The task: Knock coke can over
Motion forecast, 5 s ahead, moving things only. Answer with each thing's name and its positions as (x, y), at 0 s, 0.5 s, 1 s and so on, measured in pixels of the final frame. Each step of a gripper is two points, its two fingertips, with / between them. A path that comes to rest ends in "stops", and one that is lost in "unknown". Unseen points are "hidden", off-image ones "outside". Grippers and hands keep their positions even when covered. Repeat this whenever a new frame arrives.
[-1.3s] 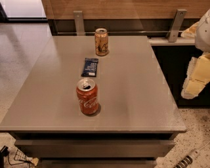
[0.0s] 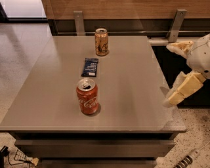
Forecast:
robot gripper: (167, 47)/(165, 104) (148, 49)/(143, 104) (132, 48)/(126, 100) (124, 53)/(117, 105) (117, 58)/(109, 110) (108, 63)/(99, 115) (101, 69)/(93, 119) (91, 82)/(82, 110) (87, 86)/(79, 106) stops

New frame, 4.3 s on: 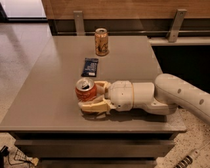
red Coca-Cola can: (87, 96) (87, 96) (89, 91) (90, 86) (90, 84) (87, 85) (84, 88) (82, 93) (82, 96) stops
robot gripper: (87, 87)/(79, 105) (87, 87)/(79, 104) (88, 82)/(81, 100) (89, 78)/(83, 96) (88, 77)/(84, 95) (84, 78)/(81, 97) (81, 81)/(79, 100) (80, 85)/(78, 105) (80, 89)/(79, 108) (81, 88)/(80, 109) (81, 87)/(80, 110)

